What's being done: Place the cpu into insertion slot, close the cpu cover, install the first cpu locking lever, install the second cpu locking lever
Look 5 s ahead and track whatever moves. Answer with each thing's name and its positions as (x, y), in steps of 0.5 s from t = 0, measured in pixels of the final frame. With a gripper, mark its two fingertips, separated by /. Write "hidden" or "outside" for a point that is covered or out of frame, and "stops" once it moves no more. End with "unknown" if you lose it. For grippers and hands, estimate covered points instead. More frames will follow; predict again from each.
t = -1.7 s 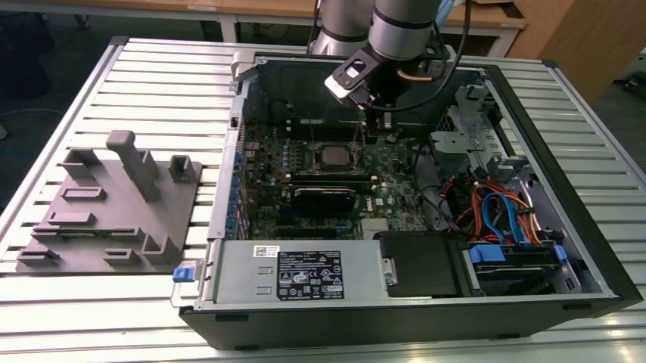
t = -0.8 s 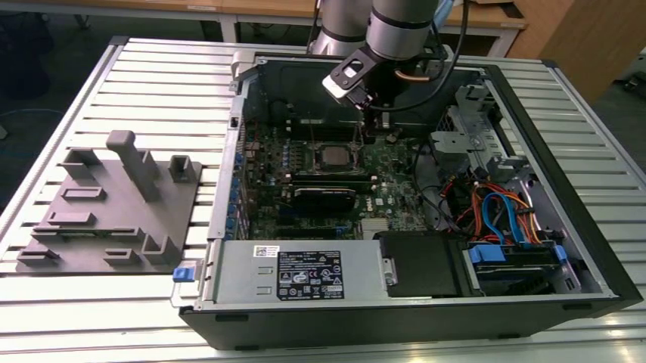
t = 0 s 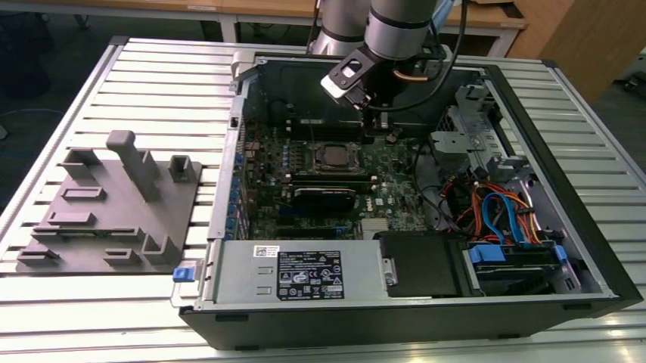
gripper: (364, 147)/(364, 147) (364, 147)/(364, 147) (363, 147)/(363, 147) (362, 147)/(362, 147) (362, 147)/(362, 147) (362, 147)/(362, 147) (361, 148)/(361, 147) (356, 148)/(356, 148) (350, 150)/(350, 150) (344, 152)/(344, 151) (339, 153)/(339, 153)

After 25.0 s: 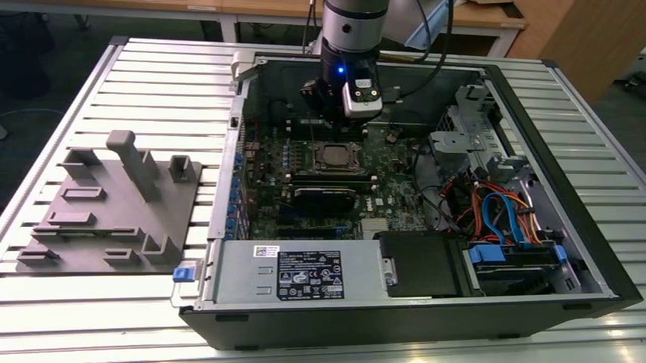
gripper: (335, 145)/(335, 145) (335, 145)/(335, 145) (332, 144)/(332, 144) (331, 141)/(331, 141) (330, 141)/(330, 141) (330, 141)/(330, 141) (328, 142)/(328, 142) (324, 141)/(323, 141) stops

